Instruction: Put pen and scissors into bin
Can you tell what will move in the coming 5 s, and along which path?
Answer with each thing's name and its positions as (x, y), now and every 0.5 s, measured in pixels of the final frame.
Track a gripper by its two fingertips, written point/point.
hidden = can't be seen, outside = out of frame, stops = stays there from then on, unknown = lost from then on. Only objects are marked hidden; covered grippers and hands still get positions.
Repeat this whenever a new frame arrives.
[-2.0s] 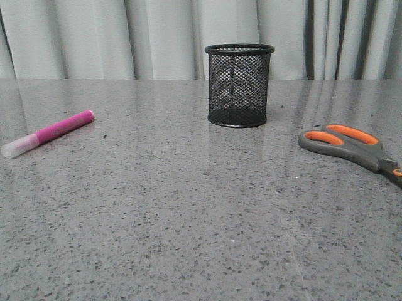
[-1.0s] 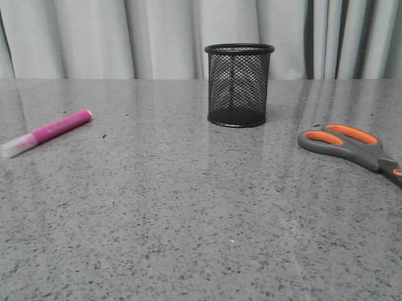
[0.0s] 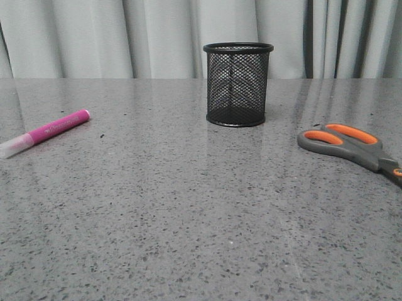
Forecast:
pink pen with clear cap: (46, 134) (46, 134) (46, 134) (46, 134) (48, 134) (55, 134) hidden hidden (230, 14) (232, 58) (234, 73)
robot's left gripper: outside outside outside/(18, 36) (29, 114)/(49, 118) (46, 134)/(65, 139) (57, 137)/(65, 139) outside outside (240, 14)/(247, 11) (229, 21)/(261, 10) outside

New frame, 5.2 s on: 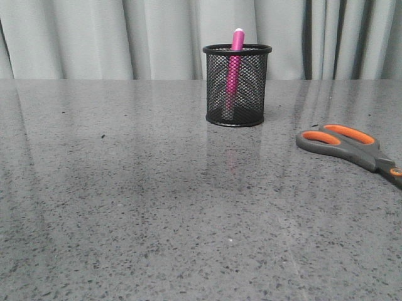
pink pen with clear cap: (234, 73) (234, 73) (234, 73) (234, 73) (234, 73) (234, 73) (234, 73) (234, 73) (242, 74) (253, 69) (262, 69)
gray and orange scissors: (372, 159) (372, 159) (372, 159) (372, 159) hidden hidden hidden (227, 1) (231, 37) (239, 48) (244, 52)
black mesh bin: (238, 85) (238, 85) (238, 85) (238, 85) (238, 85) (238, 85) (238, 85) (238, 85) (240, 84) (245, 80) (251, 80)
robot's right gripper: outside outside (390, 140)/outside (367, 175)/outside (368, 183)/(394, 177) (393, 163)/outside outside outside (218, 22)/(229, 20) (223, 40)/(234, 39) outside

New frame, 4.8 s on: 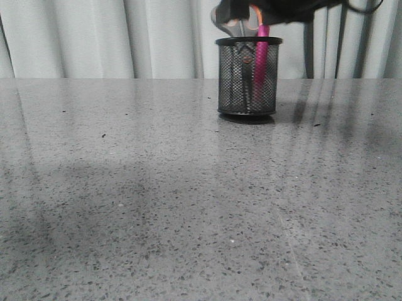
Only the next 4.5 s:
pink pen with clear cap: (260, 65) (264, 74) stops
black mesh bin: (248, 77) (256, 85) stops
robot's right gripper: (221, 17)/(256, 17) outside stops

